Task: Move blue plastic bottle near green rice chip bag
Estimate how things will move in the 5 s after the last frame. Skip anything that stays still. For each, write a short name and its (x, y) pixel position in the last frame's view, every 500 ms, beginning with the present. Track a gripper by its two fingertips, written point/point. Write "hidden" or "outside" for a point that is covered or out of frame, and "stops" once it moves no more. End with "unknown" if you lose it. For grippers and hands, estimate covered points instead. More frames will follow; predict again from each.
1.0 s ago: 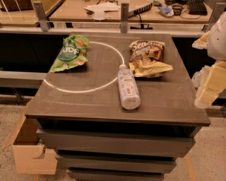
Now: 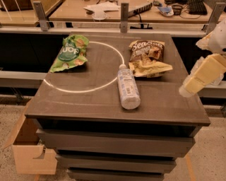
clear plastic bottle with blue label: (129, 88) (129, 88) (129, 88) (129, 88) (129, 88) (129, 88) (129, 88) (129, 88) (129, 88) (125, 87) (116, 84)
robot gripper with yellow fingers: (183, 93)/(198, 44) (163, 81)/(192, 48) (138, 70)/(179, 56) (136, 72)/(179, 59) (126, 78)/(170, 65) (113, 83)/(160, 71) (104, 87)/(153, 76) (102, 90)/(149, 80) (105, 92)/(147, 84) (113, 93)/(137, 86) (107, 89)/(128, 81)

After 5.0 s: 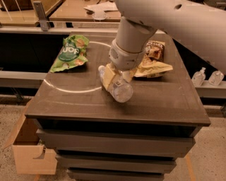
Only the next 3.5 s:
clear plastic bottle with blue label: (116, 84) (101, 63) (90, 49) (85, 48) (86, 47) (93, 51) (100, 57) (112, 54)
robot gripper with yellow fingers: (107, 89)/(128, 81) (91, 67)/(114, 58) (80, 52)/(102, 44) (77, 52)/(97, 43) (78, 52)/(96, 43) (81, 53)/(101, 45) (77, 52)/(103, 46) (78, 40)/(116, 34)

